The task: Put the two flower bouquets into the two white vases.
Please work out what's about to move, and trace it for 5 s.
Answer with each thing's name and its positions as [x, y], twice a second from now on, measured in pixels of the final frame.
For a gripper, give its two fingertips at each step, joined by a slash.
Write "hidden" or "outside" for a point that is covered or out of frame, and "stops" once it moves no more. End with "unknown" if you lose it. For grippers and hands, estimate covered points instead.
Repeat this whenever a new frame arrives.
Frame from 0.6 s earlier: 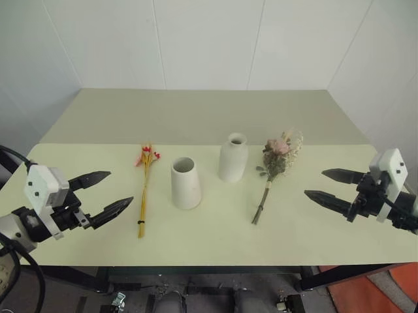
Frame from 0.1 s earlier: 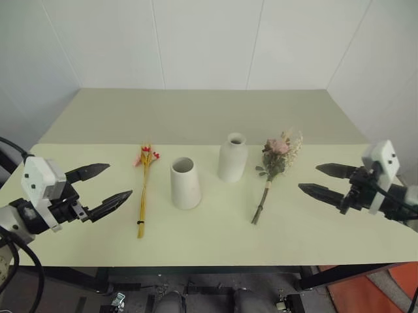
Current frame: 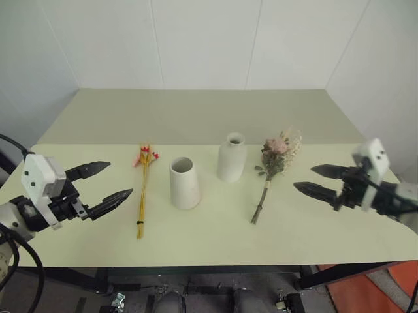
pink rose bouquet: [276, 167] [280, 142] [284, 117] [283, 89] [259, 52] [250, 58] [243, 82] [240, 94] [242, 96] [244, 97] [247, 97]
yellow wheat bouquet with red flowers: [145, 184] [143, 185] [141, 185] [139, 186] [137, 187] [137, 188] [137, 187] [139, 187] [133, 184] [125, 127] [150, 52]
left gripper: [110, 163]/[133, 189] [115, 157]/[136, 185] [120, 152]/[138, 181] [124, 147]/[141, 178] [126, 146]/[142, 176] [125, 145]/[142, 175] [115, 151]/[136, 175] [121, 170]/[138, 184] [129, 182]/[136, 189] [126, 125]/[129, 128] [154, 56]/[158, 57]
right gripper: [310, 168]/[293, 184] [298, 153]/[286, 164] [286, 137]/[280, 144] [272, 118]/[269, 121] [247, 81]/[243, 83] [236, 87]/[232, 89] [247, 108]/[233, 119] [257, 129]/[243, 152] [262, 144]/[256, 174] [266, 151]/[263, 181] [266, 155]/[262, 184]

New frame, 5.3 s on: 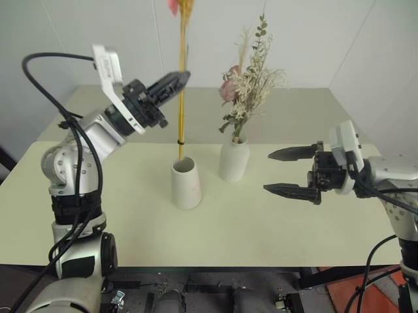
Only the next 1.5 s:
yellow wheat bouquet with red flowers: [183, 60] [195, 119] [199, 120] [199, 120]
left gripper: [186, 72]/[190, 74] [180, 117]/[191, 125] [120, 160]/[137, 185] [118, 177]/[129, 209]
right gripper: [268, 156]/[263, 186] [272, 158]/[266, 188] [278, 170]/[273, 198] [294, 177]/[287, 202]

